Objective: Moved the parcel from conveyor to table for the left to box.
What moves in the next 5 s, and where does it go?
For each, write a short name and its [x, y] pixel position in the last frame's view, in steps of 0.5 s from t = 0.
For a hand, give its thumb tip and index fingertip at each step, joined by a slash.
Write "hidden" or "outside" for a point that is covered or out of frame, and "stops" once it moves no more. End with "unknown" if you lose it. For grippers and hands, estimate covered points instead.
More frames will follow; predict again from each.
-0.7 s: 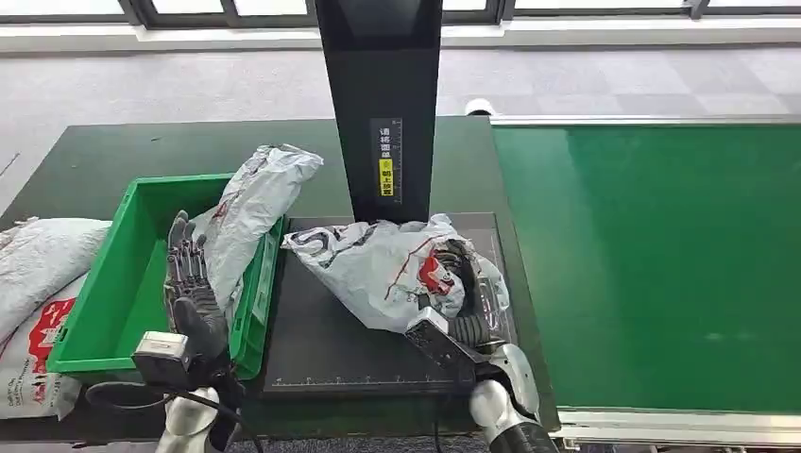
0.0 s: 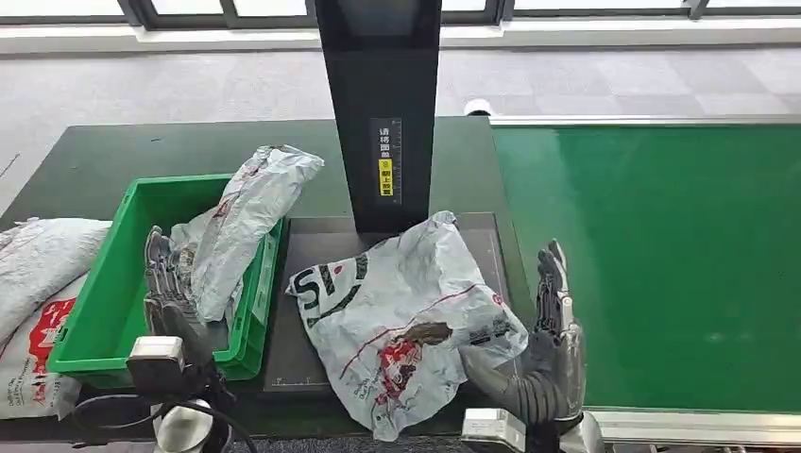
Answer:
white plastic parcel with red and black print: [403, 323] [404, 324] [406, 325] [410, 324] [415, 321] [408, 323] [378, 310] [321, 285] [262, 270] [204, 256] [167, 251]
left robot hand: [171, 309]/[156, 229] [275, 340]/[282, 256] [359, 364]/[385, 280] [373, 362]/[398, 293] [401, 346]/[411, 316] [389, 324]/[393, 309] [326, 308]/[324, 289] [235, 294]/[225, 272] [201, 276]/[182, 261] [167, 258]/[139, 250] [140, 257]/[75, 238]
right robot hand: [466, 355]/[546, 254] [507, 374]/[601, 262] [541, 390]/[647, 269] [546, 394]/[653, 271] [544, 400]/[651, 274] [548, 401]/[655, 275] [553, 401]/[660, 276] [552, 400]/[657, 275] [543, 398]/[645, 270] [534, 396]/[632, 265] [533, 395]/[631, 263]

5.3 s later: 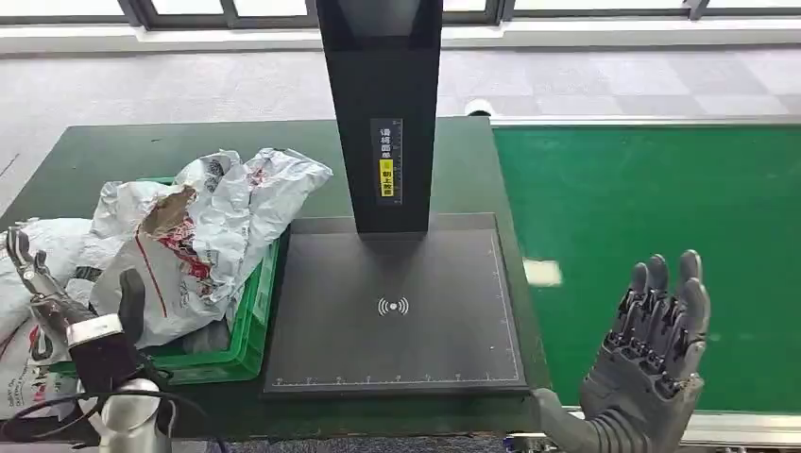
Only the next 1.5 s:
left robot hand: [130, 272]/[16, 230] [83, 304]/[6, 239] [15, 344]/[1, 272] [35, 374]/[98, 242]
right robot hand: [539, 394]/[640, 264] [539, 394]/[641, 264] [572, 412]/[659, 266] [614, 429]/[658, 264]

